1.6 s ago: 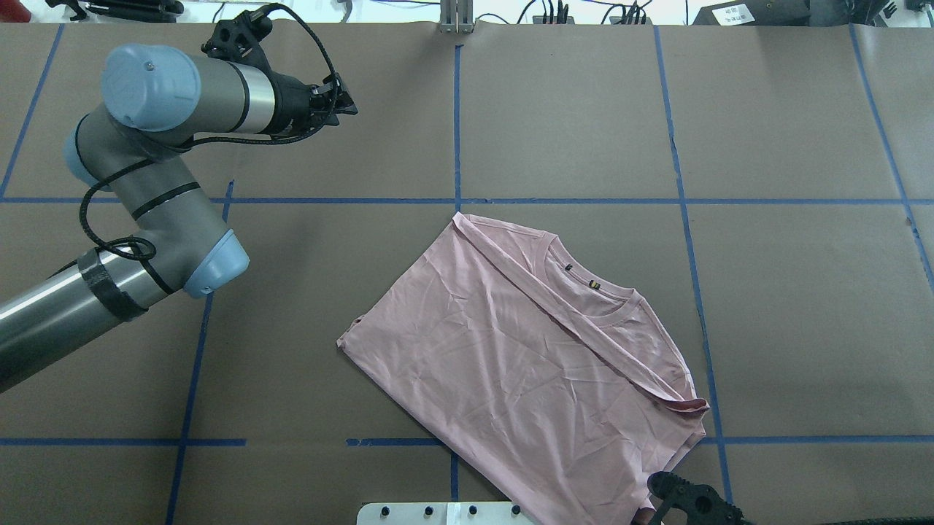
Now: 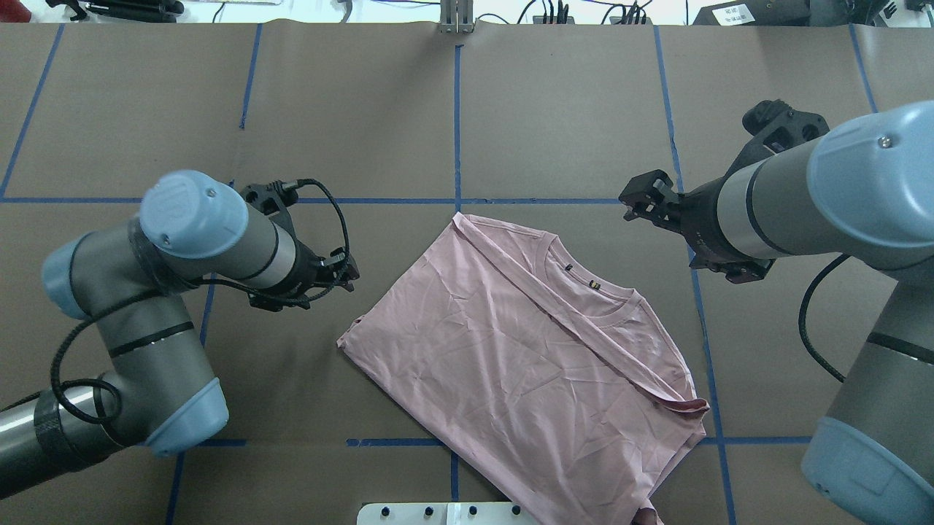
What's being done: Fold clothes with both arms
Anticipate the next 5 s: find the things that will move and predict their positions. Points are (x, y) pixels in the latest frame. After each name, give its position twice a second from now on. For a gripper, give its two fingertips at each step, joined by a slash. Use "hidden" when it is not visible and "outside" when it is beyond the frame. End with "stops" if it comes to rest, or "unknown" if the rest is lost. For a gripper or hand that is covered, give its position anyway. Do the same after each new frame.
pink t-shirt: (531, 369) (531, 369) (531, 369) (531, 369) (531, 369) (531, 369) (528, 365) (505, 350) (466, 314) (448, 292) (448, 292)
robot's left gripper: (309, 301)/(349, 285) (328, 321)/(366, 308) (332, 323)/(369, 310) (339, 336)/(376, 325) (337, 353)/(374, 342) (339, 360)/(374, 350) (355, 347)/(356, 347) (339, 303)/(340, 302) (340, 195)/(340, 194) (325, 142)/(340, 137) (314, 152)/(339, 143)
robot's right gripper: (631, 216)/(691, 259) (633, 212)/(693, 253) (630, 215)/(691, 255) (624, 222)/(685, 261) (614, 220)/(674, 259) (613, 223)/(672, 262) (613, 229)/(673, 268) (613, 231)/(673, 270) (607, 238)/(668, 278) (587, 259)/(648, 296) (527, 317)/(583, 349)

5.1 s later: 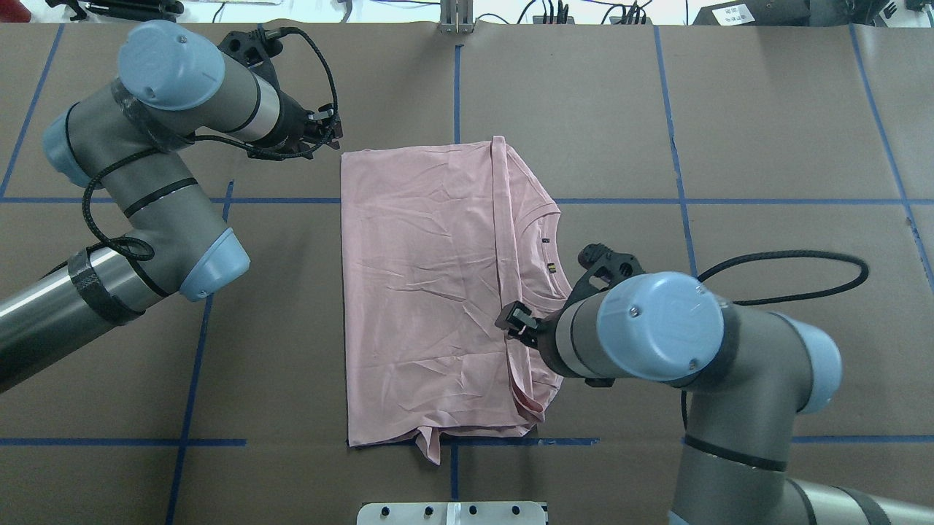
robot's left gripper: (313, 153)/(337, 144) (312, 156)/(337, 146) (313, 157)/(338, 148) (314, 158)/(339, 149) (316, 157)/(341, 147) (317, 156)/(342, 146) (320, 156)/(345, 145) (332, 166)/(356, 153) (356, 288)/(385, 269) (342, 406)/(379, 379) (340, 443)/(376, 418)
robot's right gripper: (515, 330)/(567, 362) (507, 365)/(547, 389) (512, 373)/(552, 397) (515, 380)/(551, 401) (515, 389)/(550, 409) (521, 395)/(542, 407) (523, 399)/(533, 404) (527, 401)/(529, 402) (522, 397)/(524, 399) stops

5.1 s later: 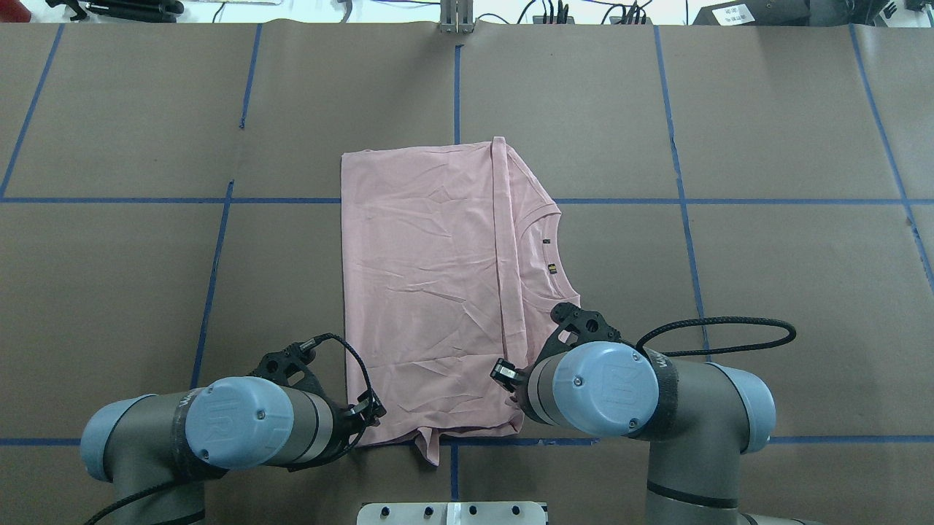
pink t-shirt: (448, 292) (448, 292) (448, 292) (448, 292) (452, 302) (449, 272) (439, 257) (434, 235) (420, 214) (409, 206) (409, 206)
robot's left gripper: (341, 445)/(376, 421) (346, 452)/(377, 430) (353, 446)/(369, 435) (361, 437)/(363, 436) (357, 422)/(359, 421) (353, 291)/(354, 290) (342, 229)/(343, 229) (346, 195)/(347, 194) (304, 151)/(316, 147) (284, 135)/(329, 118) (164, 117)/(213, 113)
robot's right gripper: (520, 392)/(523, 393) (521, 391)/(523, 392) (522, 390)/(524, 392) (522, 390)/(524, 392) (543, 391)/(545, 392) (531, 283)/(533, 284) (495, 208)/(497, 209) (488, 182)/(490, 184) (506, 142)/(527, 155) (504, 113)/(548, 141) (664, 90)/(709, 115)

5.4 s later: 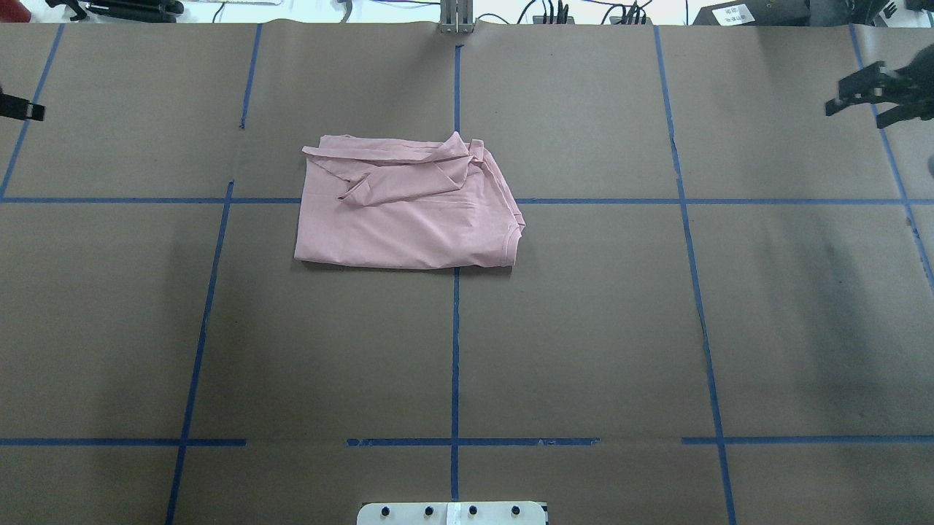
robot's left gripper: outside/(35, 113) outside outside outside outside outside outside outside outside stops
robot's right gripper: (829, 111)/(877, 122) outside outside outside outside outside outside outside outside stops

